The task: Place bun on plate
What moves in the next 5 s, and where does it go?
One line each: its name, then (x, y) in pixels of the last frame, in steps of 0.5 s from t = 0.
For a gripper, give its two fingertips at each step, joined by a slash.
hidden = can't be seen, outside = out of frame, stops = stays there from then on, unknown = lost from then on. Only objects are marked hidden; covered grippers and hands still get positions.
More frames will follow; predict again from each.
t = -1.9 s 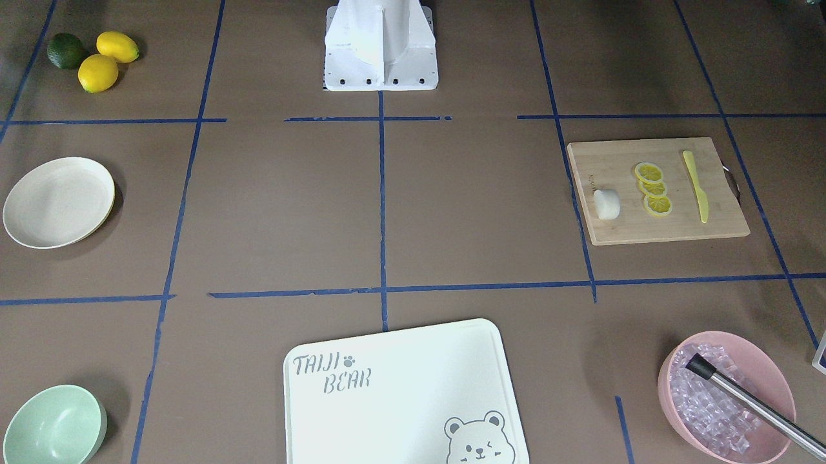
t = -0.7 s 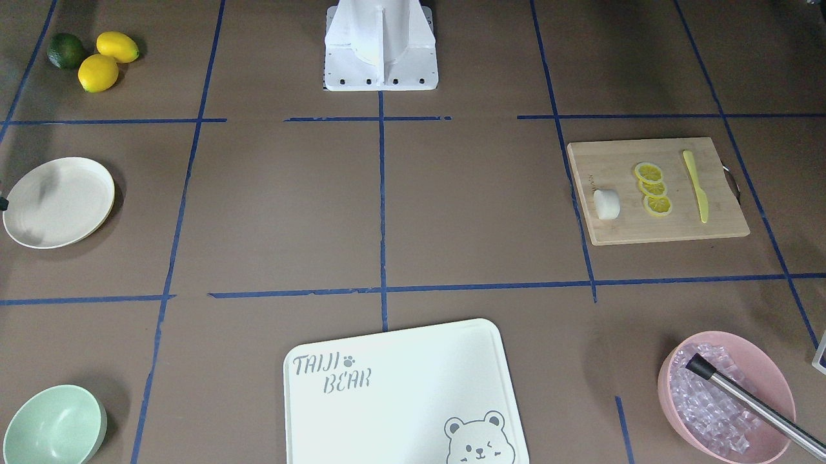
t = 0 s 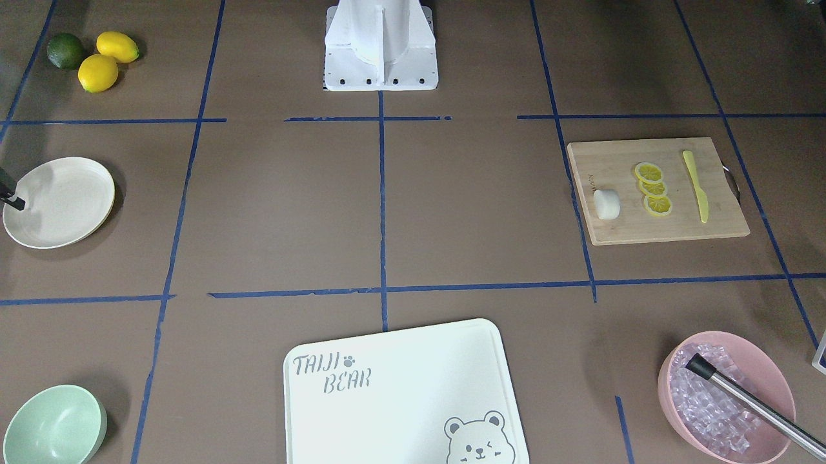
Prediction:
round white plate: (58, 202) (104, 203) (149, 204) (243, 206) (357, 205) (374, 201) (383, 200) stops
robot's right gripper: (23, 207)/outside (15, 210)/(13, 211) (56, 212)/(54, 213) (196, 218)/(194, 219) (314, 208)/(312, 208) (338, 201)/(336, 201) (345, 202)/(322, 203) (272, 227)/(222, 229) (110, 247)/(48, 258) outside outside

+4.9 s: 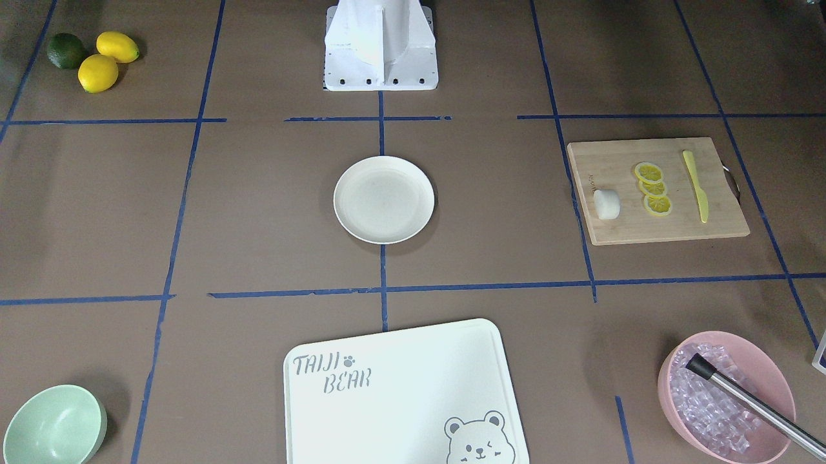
small white bun: (607, 204) (607, 204) (607, 204) (607, 204) (607, 204) (575, 199) (537, 193) (500, 187) (451, 187) (400, 189) (378, 189)
robot's left gripper: outside (824, 172)/(777, 159) (722, 188)/(679, 184) (647, 197)/(606, 196) (625, 200)/(585, 200) (620, 203)/(586, 202) (599, 203)/(591, 203) (522, 188)/(513, 188) (410, 187)/(402, 189) (385, 186)/(375, 188) (388, 182)/(358, 186)

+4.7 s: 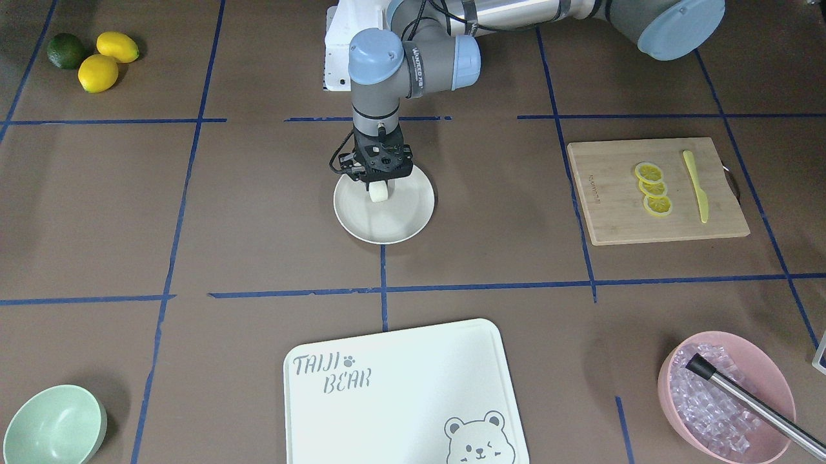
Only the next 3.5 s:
robot's left gripper: (384, 185)/(370, 187) (402, 181)/(359, 184) (524, 178)/(476, 172) (770, 188)/(713, 175) outside outside stops

